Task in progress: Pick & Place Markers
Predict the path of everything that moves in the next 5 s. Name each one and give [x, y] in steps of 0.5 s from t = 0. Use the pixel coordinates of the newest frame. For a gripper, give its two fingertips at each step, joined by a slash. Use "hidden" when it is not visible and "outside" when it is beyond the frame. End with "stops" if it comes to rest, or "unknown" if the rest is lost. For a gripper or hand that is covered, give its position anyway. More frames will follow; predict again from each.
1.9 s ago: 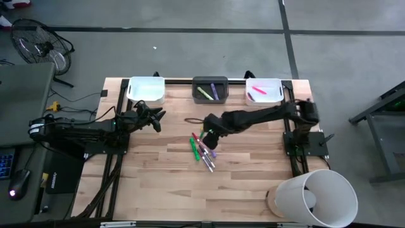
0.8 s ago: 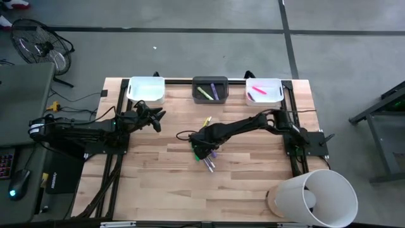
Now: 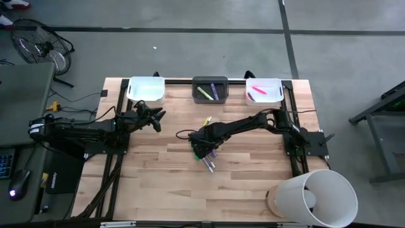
purple marker: [210, 149] [212, 149] [216, 144] hidden hidden hidden [215, 87] [218, 90] stops
robot's right gripper: [209, 147]/[213, 144] [210, 145]/[212, 144] [214, 140]/[215, 139] [220, 124]/[221, 123] [212, 104]/[213, 102] [205, 79]/[207, 78] [212, 81]/[214, 80] [216, 86]/[218, 86] [219, 87]/[221, 87] [219, 87]/[222, 86] [215, 85]/[219, 85]

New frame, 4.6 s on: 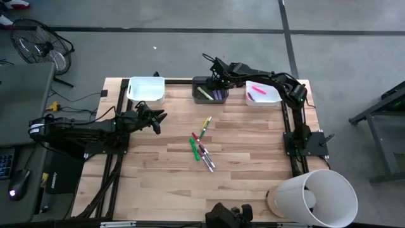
robot's right gripper: [219, 87]/[222, 86] [215, 85]/[219, 84] [212, 86]/[216, 84] [211, 85]/[213, 82] [206, 103]/[206, 99] [202, 124]/[199, 120] [203, 134]/[200, 131] [205, 137]/[202, 134] [205, 137]/[202, 134] [204, 136]/[203, 135] [199, 135]/[199, 134]

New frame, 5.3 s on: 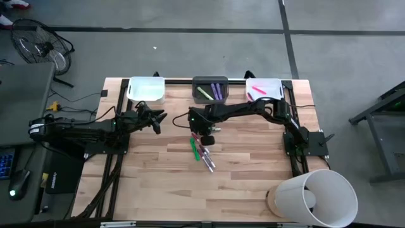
green-capped white pen: [209, 130] [208, 130] [206, 127] [197, 125] [189, 122] [180, 120] [173, 115] [167, 110] stops
robot's left gripper: [165, 111]/[167, 113] [165, 111]/[167, 113] [165, 111]/[167, 113] [165, 110]/[167, 113] [165, 111]/[168, 115] [166, 113]/[168, 116] [170, 116]/[171, 120] [169, 112]/[169, 119] [179, 107]/[180, 116] [179, 107]/[180, 116] [180, 111]/[180, 112]
robot's right gripper: [200, 133]/[200, 132] [199, 132]/[198, 131] [196, 130]/[196, 129] [187, 122]/[187, 122] [179, 120]/[179, 120] [178, 120]/[178, 119] [173, 115]/[173, 114] [166, 109]/[166, 108] stops

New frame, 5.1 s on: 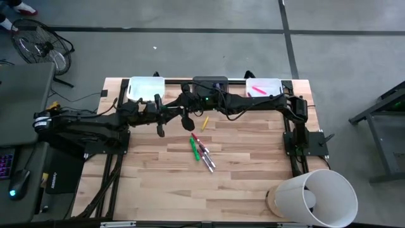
green-capped white pen: [165, 108] [166, 109] [168, 108] [162, 97] [157, 89] hidden hidden hidden hidden hidden [152, 93]
robot's left gripper: [180, 111]/[180, 112] [180, 112]/[180, 113] [180, 110]/[180, 112] [171, 98]/[172, 99] [159, 84]/[161, 85] [152, 83]/[153, 84] [154, 84]/[155, 84] [151, 88]/[152, 87] [152, 87]/[153, 85] [151, 87]/[154, 84] [165, 82]/[168, 83]
robot's right gripper: [166, 108]/[166, 107] [166, 107]/[166, 105] [175, 102]/[175, 95] [194, 107]/[195, 100] [196, 116]/[197, 110] [195, 118]/[197, 112] [195, 119]/[196, 113] [195, 121]/[196, 115] [193, 122]/[194, 116] [193, 122]/[193, 116] [197, 121]/[198, 115]

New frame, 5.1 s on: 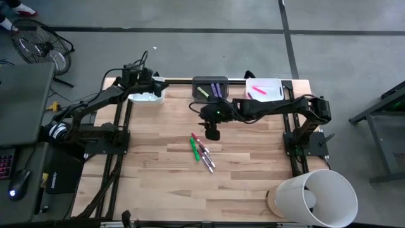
robot's left gripper: [167, 83]/[169, 84] [172, 100]/[173, 103] [170, 109]/[171, 112] [167, 117]/[167, 121] [168, 121]/[168, 125] stops
robot's right gripper: [198, 123]/[198, 117] [205, 126]/[204, 120] [208, 127]/[206, 121] [208, 125]/[205, 121] [204, 123]/[202, 119] [205, 128]/[203, 124] [209, 130]/[207, 125] [210, 132]/[208, 128] [213, 133]/[211, 129] stops

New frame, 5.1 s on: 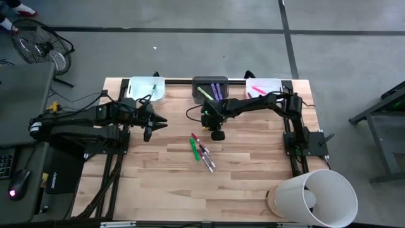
yellow marker: [209, 127] hidden hidden hidden hidden hidden hidden hidden hidden hidden [260, 98]
robot's left gripper: [167, 121]/[167, 125] [178, 118]/[179, 122] [193, 120]/[194, 124] [191, 122]/[192, 126] [183, 126]/[183, 130] [167, 125]/[167, 130] [164, 125]/[164, 129] stops
robot's right gripper: [213, 130]/[213, 129] [215, 122]/[215, 121] [222, 114]/[222, 113] [238, 97]/[238, 96] [244, 88]/[245, 88] [255, 96]/[256, 96] [254, 96]/[254, 95] [258, 96]/[259, 96] [255, 95]/[259, 93] [250, 94]/[254, 92] [244, 95]/[247, 92]

